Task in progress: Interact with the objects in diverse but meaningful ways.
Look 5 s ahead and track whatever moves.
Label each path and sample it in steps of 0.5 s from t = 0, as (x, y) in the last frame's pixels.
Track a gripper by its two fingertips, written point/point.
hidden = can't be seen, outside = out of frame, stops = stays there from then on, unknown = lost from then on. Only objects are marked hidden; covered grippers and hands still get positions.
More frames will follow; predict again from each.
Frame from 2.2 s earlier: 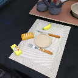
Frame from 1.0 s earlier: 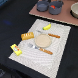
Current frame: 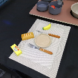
yellow toy banana: (47, 27) (47, 27) (47, 27) (47, 27) (47, 27) (47, 28) (48, 28) (49, 26) (53, 22) (53, 21) (53, 21)
gripper: outside (57, 13)/(51, 5) (56, 19)/(50, 12) (55, 25)/(49, 18) (53, 29)/(47, 23) (53, 30)/(47, 24) (52, 28)/(48, 25) (51, 27)/(49, 26) (55, 22)/(54, 21) (59, 15)/(57, 14) (57, 18)/(55, 17)

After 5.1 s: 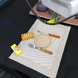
yellow toy banana: (53, 21) (45, 31) (37, 42) (34, 48) hidden hidden hidden hidden (33, 58) stops
gripper: (56, 19)/(54, 18) (49, 28)/(47, 26) (41, 40)/(40, 38) (36, 50)/(35, 48) (34, 55)/(33, 53) (33, 59)/(31, 52) (33, 62)/(29, 50) (27, 60)/(24, 47) (23, 58)/(24, 46) (20, 57)/(25, 45) (17, 55)/(22, 44)

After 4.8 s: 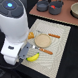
small yellow carton: hidden hidden (16, 50) (16, 50) (16, 50) (16, 50) (16, 50) (16, 50) (16, 48) (16, 48) (16, 49)
gripper: (18, 56)/(23, 44) (16, 54)/(22, 43) (15, 53)/(24, 44) (11, 53)/(22, 46) (9, 54)/(19, 47) (9, 54)/(19, 47) (11, 53)/(20, 47) (14, 51)/(18, 48) (14, 49)/(19, 46) (14, 49)/(18, 46) (10, 54)/(18, 48)

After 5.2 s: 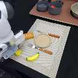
small yellow carton: (16, 50) (16, 50) (16, 50) (16, 50) (16, 50) (16, 50) (16, 50) (16, 50) (16, 50) (15, 50) (14, 51)
gripper: (9, 54)/(18, 47) (9, 50)/(18, 41) (16, 45)/(23, 36) (16, 48)/(23, 40) (10, 48)/(21, 41) (10, 48)/(21, 42) (10, 49)/(21, 43) (9, 50)/(20, 43) (8, 50)/(18, 44) (8, 51)/(17, 45) (10, 49)/(15, 47)

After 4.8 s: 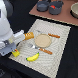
small yellow carton: (14, 51) (13, 51) (8, 46) (15, 34) (25, 24) (32, 18) (37, 16) (38, 17) (38, 20) (38, 24) (38, 24)
gripper: (10, 49)/(15, 47) (9, 49)/(14, 47) (3, 45)/(9, 43) (9, 33)/(14, 31) (21, 22)/(24, 19) (32, 14)/(32, 11) (37, 13)/(36, 11) (38, 18)/(36, 15) (38, 22)/(36, 19) (38, 25)/(36, 22) (39, 26)/(35, 22)

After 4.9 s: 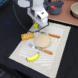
gripper: (39, 26)/(35, 22) (42, 23)/(35, 19) (42, 14)/(35, 11) (41, 16)/(33, 12) (35, 23)/(28, 18) (30, 31)/(24, 24) (29, 35)/(24, 27) (30, 37)/(27, 29) (29, 40)/(27, 32) (28, 41)/(26, 33) (27, 40)/(26, 35)

